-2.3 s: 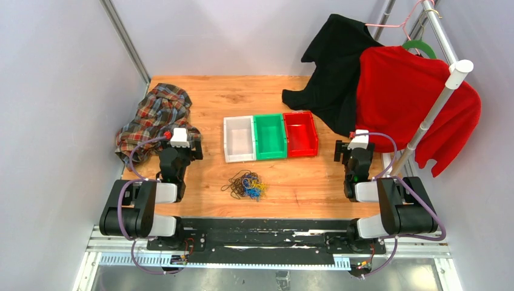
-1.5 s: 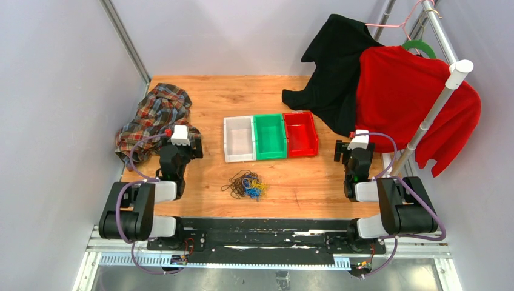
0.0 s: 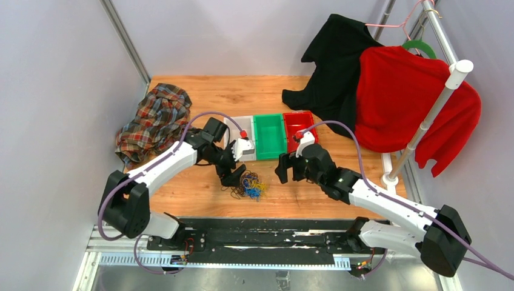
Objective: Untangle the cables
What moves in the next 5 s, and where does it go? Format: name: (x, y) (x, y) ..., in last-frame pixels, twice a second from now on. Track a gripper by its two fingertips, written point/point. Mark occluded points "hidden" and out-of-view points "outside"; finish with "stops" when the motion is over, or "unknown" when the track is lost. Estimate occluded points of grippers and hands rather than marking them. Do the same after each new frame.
black cable: (240, 184) (240, 184) (240, 183) (239, 180) (236, 176) (234, 172) (234, 161) (233, 132) (215, 96) (222, 101) (231, 106)
black cable: (245, 183) (245, 183) (245, 183) (243, 183) (240, 184) (237, 184) (243, 189) (262, 198) (267, 197) (274, 200) (279, 203)
yellow cable: (258, 187) (258, 187) (258, 188) (257, 189) hidden hidden hidden (251, 191) (259, 193) (263, 194) (267, 195)
blue cable: (251, 190) (251, 190) (251, 191) (249, 191) (245, 187) (242, 184) (243, 186) (252, 195) (259, 194) (262, 194) (264, 193)
yellow cable: (258, 187) (258, 187) (258, 188) (257, 189) hidden hidden hidden (251, 191) (259, 193) (263, 194) (267, 195)
robot's left gripper: (235, 169)/(240, 186) (239, 175)/(240, 180) (239, 177)/(239, 177) (234, 164)/(234, 164) (234, 162)/(234, 162) (229, 150)/(229, 150) (228, 119)/(228, 119) (209, 73)/(209, 73) (172, 26)/(172, 26) (146, 4)/(146, 4) (211, 73)/(211, 73)
robot's right gripper: (276, 170)/(296, 163) (275, 172)/(292, 166) (275, 171)/(291, 165) (254, 173)/(272, 162) (233, 165)/(251, 153) (223, 153)/(241, 143) (233, 169)/(249, 161) (255, 182)/(271, 175) (263, 184)/(279, 178) (269, 185)/(286, 180) (267, 168)/(287, 163)

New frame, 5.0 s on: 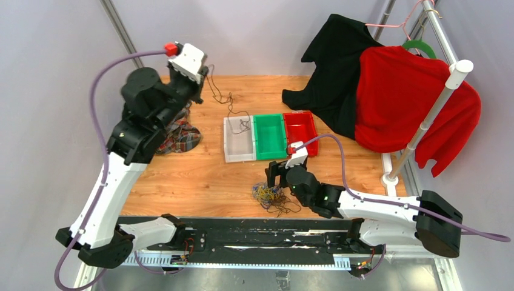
black cable: (230, 106) (238, 123) (239, 132) (236, 135) (233, 136) (237, 138) (239, 142) (239, 145) hidden hidden hidden
robot's left gripper: (208, 68)/(208, 68) (230, 91)/(230, 91) (235, 101)/(235, 101) (227, 106)/(227, 106) (219, 109)/(219, 109) (239, 117)/(239, 117) (239, 133)/(239, 133) (236, 130)/(240, 136) (235, 129)/(246, 147) (255, 176)/(259, 193) (262, 186)/(264, 192)
robot's right gripper: (266, 169)/(286, 163) (274, 162)/(295, 159) (280, 162)/(301, 159) (282, 163)/(302, 161) (282, 164)/(302, 162) (282, 165)/(302, 162) (284, 161)/(304, 160) (285, 163)/(305, 161) (286, 163)/(306, 161) (289, 164)/(309, 162) (290, 164)/(310, 162)

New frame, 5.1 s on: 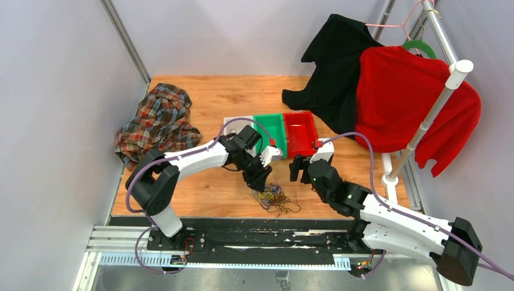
black cable: (279, 203) (276, 201) (273, 199) (268, 197) (259, 197) (251, 197) stops
yellow cable: (269, 196) (265, 191) (260, 185) (257, 181) (256, 160) (251, 130) (239, 112) (232, 100) (218, 91) hidden hidden
blue cable: (267, 194) (263, 191) (258, 187) (254, 186) (255, 184) (259, 182) (263, 184) (263, 184) (263, 186) (269, 185) (274, 183)
yellow cable: (269, 196) (265, 192) (260, 187) (258, 185) (261, 185) (263, 183) hidden hidden hidden hidden hidden
robot's left gripper: (262, 186)/(264, 191) (266, 179)/(266, 179) (262, 170)/(262, 170) (263, 162)/(263, 162) (259, 148)/(259, 148) (246, 112)/(246, 112) (242, 102)/(242, 102) (239, 94)/(239, 94) (201, 63)/(201, 63) (157, 22)/(157, 22) (232, 75)/(232, 75)
robot's right gripper: (291, 164)/(310, 162) (289, 165)/(308, 162) (272, 169)/(291, 163) (256, 169)/(274, 163) (256, 176)/(271, 172) (268, 188)/(283, 185) (269, 165)/(287, 159) (243, 163)/(259, 150) (244, 181)/(254, 173) (255, 194)/(269, 185) (259, 167)/(278, 158)

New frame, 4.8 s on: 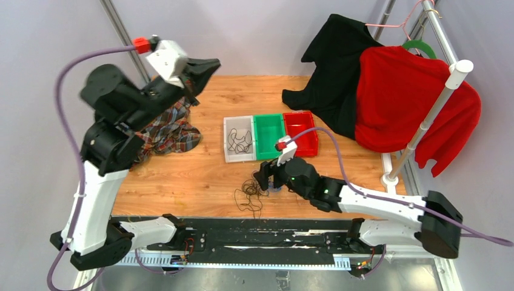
blue cable: (273, 184) (275, 180) (275, 180) (275, 180) (275, 180) (276, 179) (277, 178) (278, 177) (281, 179) (283, 182) (284, 185)
robot's left gripper: (220, 62)/(220, 62) (213, 121)/(215, 124) (157, 166)/(162, 174) (126, 199)/(136, 205) (117, 201)/(128, 209) (121, 209)/(130, 217) (132, 207)/(132, 207) (204, 116)/(204, 117) (249, 89)/(249, 89) (252, 70)/(252, 70) (242, 27)/(243, 27)
robot's right gripper: (254, 174)/(272, 164) (266, 166)/(286, 157) (269, 167)/(289, 159) (270, 168)/(290, 159) (270, 169)/(290, 160) (272, 170)/(291, 161) (273, 169)/(293, 160) (279, 163)/(300, 156) (284, 160)/(304, 154) (258, 190)/(271, 179) (255, 199)/(266, 187)

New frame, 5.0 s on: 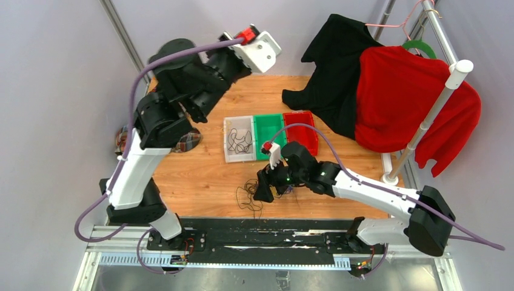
black cable: (239, 141) (239, 141) (239, 143) (241, 151) stops
yellow cable: hidden hidden hidden hidden hidden hidden hidden (240, 65) (279, 91) (294, 134) (299, 138)
white bin: (239, 139) (239, 139) (240, 141) (242, 148) stops
robot's left gripper: (247, 33)/(247, 33) outside outside outside (222, 65)/(222, 66) (208, 50)/(208, 50) (201, 50)/(201, 50) (198, 54)/(198, 54) (268, 88)/(268, 88) (282, 97)/(282, 97) (295, 98)/(295, 98)
robot's right gripper: (254, 198)/(265, 186) (262, 205)/(275, 193) (266, 206)/(280, 194) (262, 198)/(276, 185) (255, 189)/(269, 176) (231, 164)/(245, 147) (216, 144)/(219, 140) (252, 78)/(253, 78) (298, 119)/(299, 119) (299, 127)/(315, 123) (313, 132)/(332, 133)

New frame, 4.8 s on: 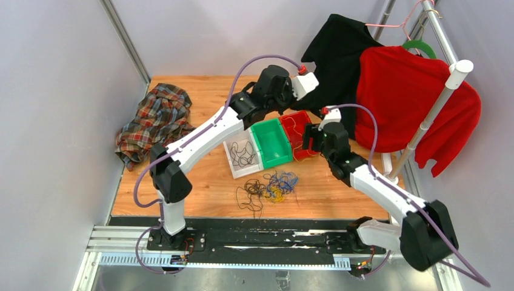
black cable: (242, 154) (242, 154) (242, 154) (242, 155) (243, 157) (243, 155) (242, 155) (242, 155) (242, 155) (246, 148) (247, 145)
white bin: (242, 151) (242, 151) (242, 151) (242, 151) (242, 151) (242, 151) (242, 151) (242, 151) (242, 151) (245, 144) (247, 141)
robot's left gripper: (290, 97)/(290, 97) (299, 101)/(300, 101) (280, 78)/(280, 79) (295, 104)/(295, 104) (298, 118)/(299, 118) (295, 122)/(298, 128) (289, 116)/(299, 133) (237, 102)/(252, 120) (224, 149)/(237, 164) (227, 141)/(240, 154) (226, 119)/(240, 134)
robot's right gripper: (304, 135)/(322, 134) (317, 131)/(335, 134) (316, 133)/(335, 136) (320, 135)/(334, 138) (329, 135)/(338, 138) (323, 141)/(338, 147) (312, 150)/(322, 153) (308, 143)/(309, 143) (291, 131)/(292, 131) (293, 121)/(294, 121) (294, 114)/(308, 112)

